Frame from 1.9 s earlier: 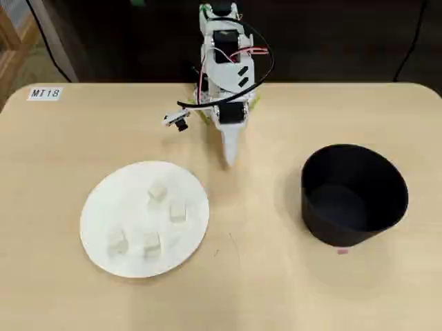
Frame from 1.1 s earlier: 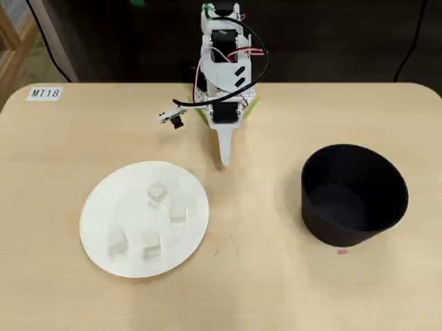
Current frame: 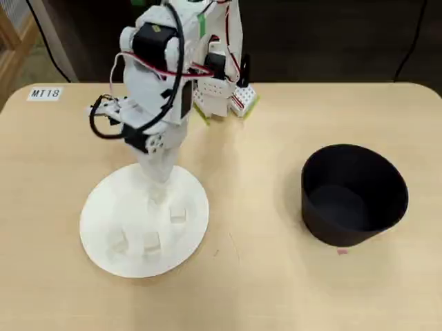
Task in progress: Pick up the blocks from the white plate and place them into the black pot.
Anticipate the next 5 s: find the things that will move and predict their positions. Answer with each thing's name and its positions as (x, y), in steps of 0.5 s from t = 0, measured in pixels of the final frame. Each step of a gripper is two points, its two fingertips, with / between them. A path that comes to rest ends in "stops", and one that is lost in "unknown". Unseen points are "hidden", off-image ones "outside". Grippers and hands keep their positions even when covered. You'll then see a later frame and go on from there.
small white cube: (117, 242) (117, 242) (117, 242) (116, 242) (115, 242) (140, 226) (296, 156) (355, 162) (367, 194) (359, 208) (348, 216)
gripper: (158, 180)/(158, 180) (128, 199)/(128, 199) (126, 214)/(95, 231) (133, 226)/(105, 242) (127, 241)/(115, 247) (114, 242)/(103, 250) (279, 170)/(289, 174) (357, 166)/(369, 166) (362, 186)/(380, 187) (322, 186)/(323, 186) (194, 166)/(194, 166)

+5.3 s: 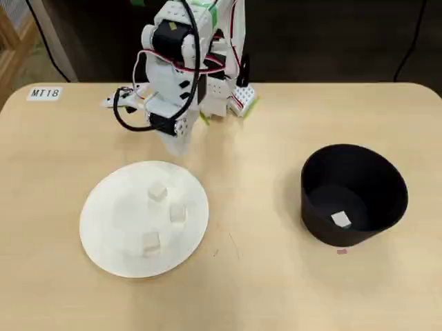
small white cube: (341, 221) (341, 221) (341, 221) (341, 221) (341, 221) (341, 221) (341, 221) (334, 213) (328, 206) stops
small white cube: (157, 193) (157, 193) (157, 193) (157, 193) (150, 194) (219, 181) (348, 175) (353, 207) (352, 215) stops
gripper: (178, 154)/(178, 154) (175, 152)/(152, 178) (162, 168)/(138, 197) (172, 173)/(154, 199) (159, 190)/(152, 197) (211, 177)/(210, 180) (352, 181)/(363, 180) (353, 192)/(381, 192) (287, 190)/(287, 190) (174, 198)/(174, 198) (148, 215)/(148, 215)

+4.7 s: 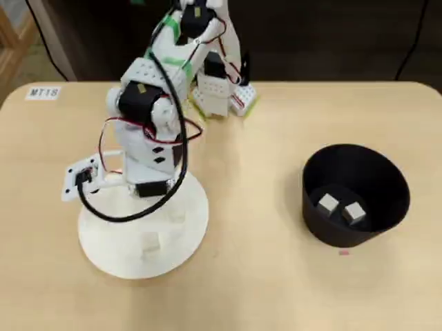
small white cube: (352, 213) (352, 213) (352, 213) (352, 213) (352, 213) (352, 213) (352, 213) (352, 213) (338, 214) (339, 212) (340, 211)
small white cube: (151, 243) (151, 243) (151, 243) (151, 243) (150, 242) (117, 211) (327, 159) (359, 186) (360, 210) stops
gripper: (158, 203)/(158, 203) (148, 216)/(149, 235) (149, 216)/(150, 258) (152, 224)/(153, 248) (152, 230)/(152, 241) (125, 202)/(122, 211) (315, 162)/(326, 162) (355, 184)/(369, 184) (340, 182)/(375, 184) (229, 186)/(229, 186) (182, 187)/(182, 187)

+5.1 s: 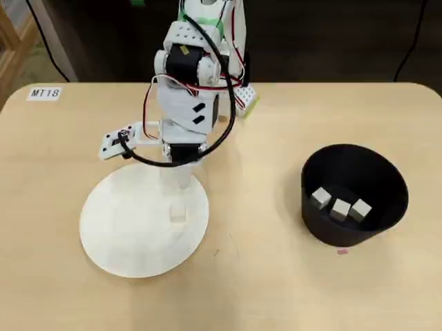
small white cube: (178, 213) (178, 213) (178, 213) (178, 213) (188, 209) (265, 183) (352, 165) (353, 184) (347, 223) stops
gripper: (183, 186)/(183, 186) (182, 179)/(183, 210) (181, 188)/(183, 218) (176, 199)/(177, 212) (176, 205)/(176, 214) (272, 177)/(277, 178) (349, 166)/(361, 164) (345, 168)/(397, 161) (315, 177)/(315, 177) (236, 162)/(236, 162) (232, 152)/(232, 153)

